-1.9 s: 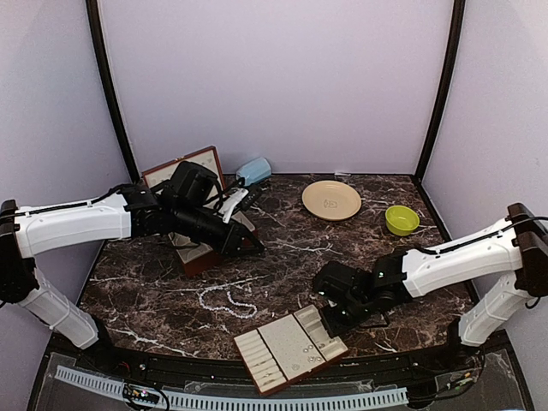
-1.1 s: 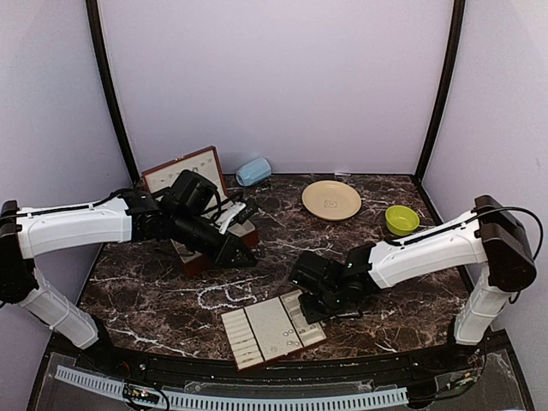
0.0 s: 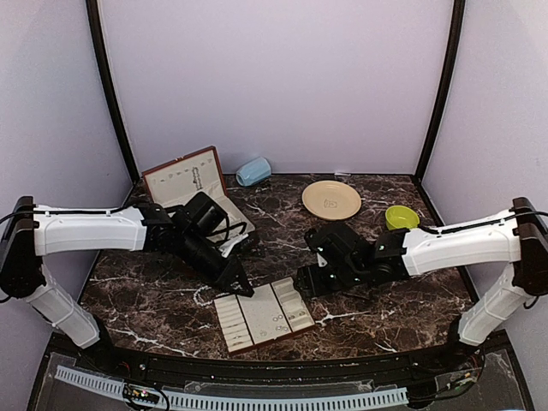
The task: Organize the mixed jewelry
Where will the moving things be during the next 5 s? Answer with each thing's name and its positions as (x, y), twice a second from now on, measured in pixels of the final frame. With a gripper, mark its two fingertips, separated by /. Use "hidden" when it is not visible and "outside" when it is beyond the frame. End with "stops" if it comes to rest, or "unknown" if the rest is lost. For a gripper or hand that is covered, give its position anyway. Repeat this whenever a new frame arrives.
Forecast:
small silver ring: (252, 296) (253, 327) (254, 331) (255, 333) (255, 333) (255, 334) (255, 334) (255, 334) (253, 331) stops
robot's left gripper: (249, 294)/(252, 295) (249, 325)/(253, 325) (252, 331)/(256, 332) (252, 332)/(256, 332) (252, 333)/(256, 333) (251, 335)/(255, 335) (252, 334)/(256, 335) (251, 333)/(255, 333) (250, 330)/(254, 331) (249, 330)/(257, 331) (245, 328)/(258, 330)
robot's right gripper: (296, 285)/(319, 279) (316, 282)/(337, 278) stops

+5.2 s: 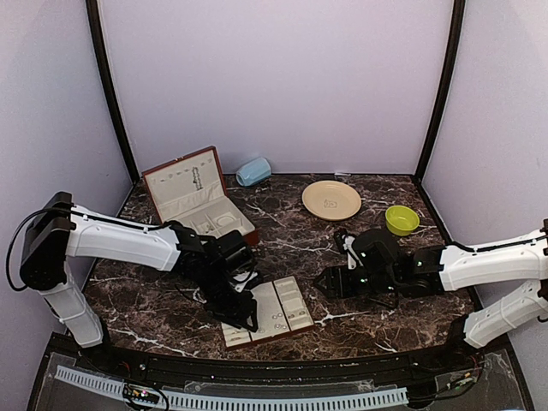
robot's left gripper: (241, 327)/(256, 330) (238, 289)/(256, 295) (192, 233)/(213, 235) (179, 233)/(200, 239) (182, 231)/(202, 237) stops
robot's right gripper: (315, 282)/(336, 279) (307, 282)/(325, 275) (259, 303)/(279, 290) (249, 320)/(266, 306) (248, 326)/(262, 313) (248, 328)/(261, 316) (249, 328)/(261, 316) (251, 326)/(263, 314) (250, 326)/(259, 318) (250, 327)/(254, 324) (251, 329)/(255, 325)

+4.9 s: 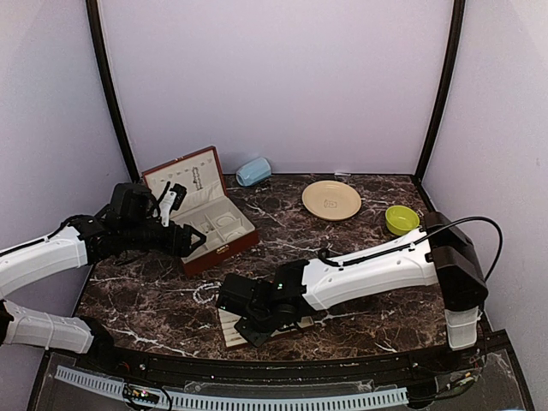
cream jewelry tray: (265, 313) (265, 313) (265, 313) (265, 314) (268, 314) (285, 305) (316, 287) (321, 286) stops
small silver ring: hidden hidden (253, 330) (255, 331) (261, 333) (278, 323) (306, 302) (310, 300) stops
robot's left gripper: (185, 232)/(205, 238) (185, 233)/(204, 239) (178, 228)/(199, 233) (179, 229)/(200, 234) (179, 228)/(200, 234) (178, 226)/(200, 232) (177, 226)/(199, 232) (177, 226)/(199, 232) (176, 225)/(198, 231) (163, 215)/(185, 218) (160, 212)/(182, 216)
robot's right gripper: (251, 329)/(254, 325) (247, 321)/(264, 306) (296, 295)/(313, 286) (299, 299)/(309, 294) (300, 297)/(301, 296) (317, 279)/(318, 279) (357, 278)/(358, 278) (358, 279)/(359, 279) (351, 275)/(369, 274) (298, 253)/(312, 248) (256, 264)/(264, 257)

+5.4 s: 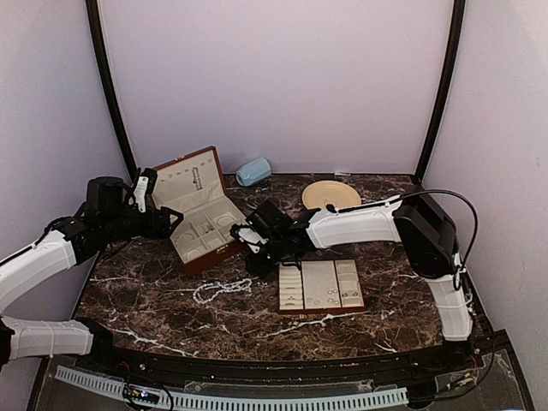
small gold ring: (260, 279) hidden hidden hidden hidden (257, 247) stops
robot's left gripper: (161, 212)/(182, 216) (161, 213)/(183, 217) (161, 213)/(183, 217) (162, 210)/(182, 212) (208, 235)/(223, 233) (238, 253)/(248, 250) (250, 254)/(257, 251) (252, 252)/(256, 250) stops
robot's right gripper: (248, 271)/(255, 264) (250, 275)/(254, 271) (249, 273)/(252, 271) (251, 271)/(252, 270) (262, 259)/(262, 258) (260, 243)/(261, 243) (259, 243)/(259, 242) (259, 245)/(260, 245) (257, 245)/(258, 245) (262, 239)/(273, 234) (262, 237)/(270, 232)

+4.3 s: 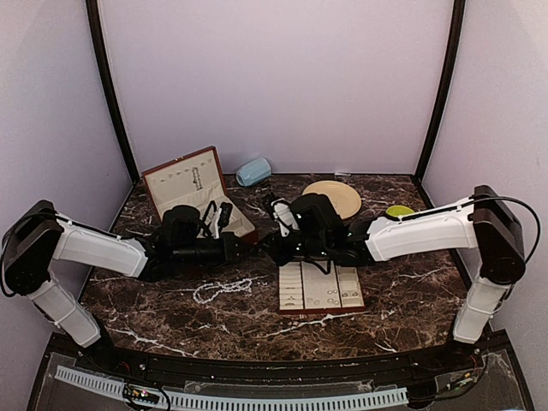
small gold ring: (255, 247) (254, 246) (254, 246) (252, 246) (263, 250) (282, 270) (287, 284) hidden hidden hidden hidden
robot's left gripper: (256, 248)/(256, 248) (252, 248)/(252, 248) (253, 250)/(253, 250) (252, 252)/(252, 252) (250, 247)/(253, 255) (201, 216)/(208, 214) (170, 207)/(179, 203) stops
robot's right gripper: (258, 244)/(264, 242) (267, 226)/(278, 222) (257, 248)/(263, 244) (254, 249)/(255, 248) (258, 247)/(259, 246) (288, 272)/(289, 271) (287, 284)/(287, 283) (289, 285)/(290, 284) (290, 288)/(290, 287) stops

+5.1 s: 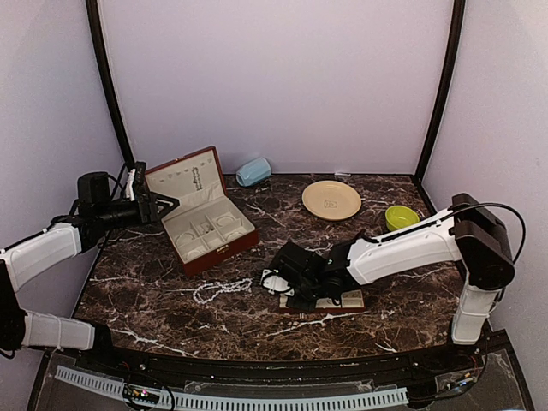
robot's right gripper: (292, 291)/(292, 289) (291, 294)/(293, 286) (291, 293)/(295, 277) (294, 287)/(298, 274) (290, 285)/(292, 282) (290, 292)/(291, 291) (290, 292)/(291, 290) (289, 290)/(290, 289) (285, 286)/(295, 276) (326, 260)/(342, 253) (346, 255)/(358, 249)

